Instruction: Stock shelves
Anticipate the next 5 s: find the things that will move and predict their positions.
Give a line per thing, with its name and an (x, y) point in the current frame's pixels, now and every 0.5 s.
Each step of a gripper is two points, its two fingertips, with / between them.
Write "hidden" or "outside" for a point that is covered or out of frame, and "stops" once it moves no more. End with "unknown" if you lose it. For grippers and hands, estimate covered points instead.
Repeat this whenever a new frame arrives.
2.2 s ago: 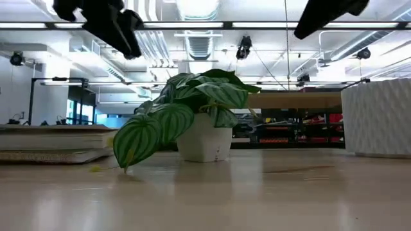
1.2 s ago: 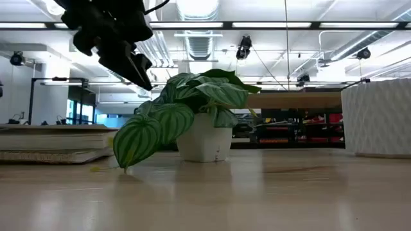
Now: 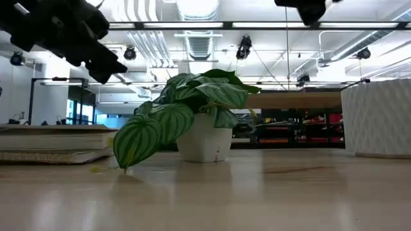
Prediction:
left gripper: (127, 69)/(103, 83) (119, 73)/(95, 89) (114, 65)/(91, 85) (107, 58)/(85, 83) (102, 65)/(80, 89) (104, 75)/(78, 97) (106, 71)/(82, 95) (104, 61)/(85, 88) (104, 61)/(85, 89) (105, 69)/(84, 93) (105, 68)/(85, 92)
right gripper: (276, 4)/(308, 25) (302, 4)/(311, 29) (306, 27)/(321, 56) (310, 41)/(325, 72) (308, 53)/(327, 82) (313, 48)/(327, 77) (313, 53)/(326, 77) (314, 55)/(326, 78) (311, 63)/(329, 87) (301, 67)/(332, 90) (304, 63)/(333, 87)

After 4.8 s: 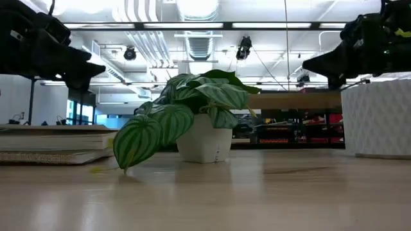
right gripper: (302, 65)/(331, 89) (307, 60)/(336, 84) (314, 55)/(341, 80) (321, 53)/(341, 79) (318, 58)/(344, 82) (318, 60)/(344, 82) (320, 59)/(343, 82) (320, 62)/(342, 83) stops

